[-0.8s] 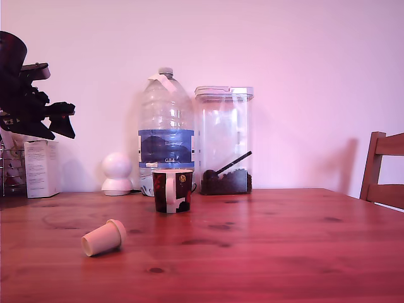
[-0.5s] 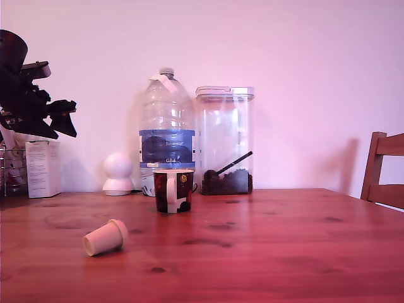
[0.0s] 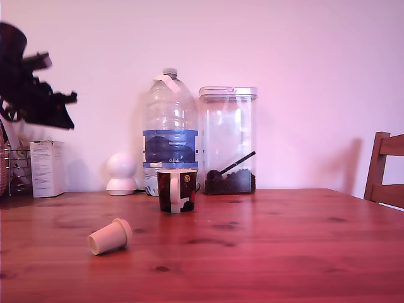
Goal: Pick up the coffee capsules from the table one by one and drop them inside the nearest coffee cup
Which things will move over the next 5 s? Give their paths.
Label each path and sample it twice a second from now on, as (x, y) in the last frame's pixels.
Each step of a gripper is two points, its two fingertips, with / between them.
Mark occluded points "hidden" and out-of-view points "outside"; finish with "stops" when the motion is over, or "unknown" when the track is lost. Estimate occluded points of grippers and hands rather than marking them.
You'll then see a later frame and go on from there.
black robot gripper: (69, 129)/(73, 128) (65, 126)/(65, 125) (60, 124)/(57, 123) (64, 136)/(59, 137) (62, 166)/(56, 166) (61, 184)/(54, 184) (66, 193)/(58, 193) (66, 206)/(59, 204) (68, 211)/(61, 207) (79, 213)/(70, 208) (97, 226)/(83, 218)

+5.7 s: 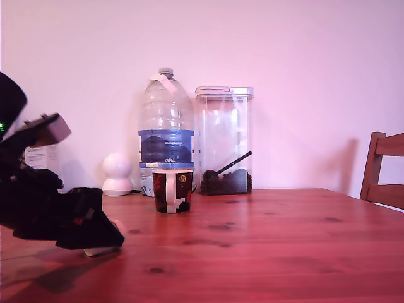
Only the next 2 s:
peach coffee capsule: (105, 238) (105, 238) (103, 228) (108, 138) (111, 94)
black robot gripper: (122, 243)/(102, 232) (119, 246)/(105, 235) (119, 237)/(104, 226) (121, 145)/(107, 140) (124, 101)/(107, 98)

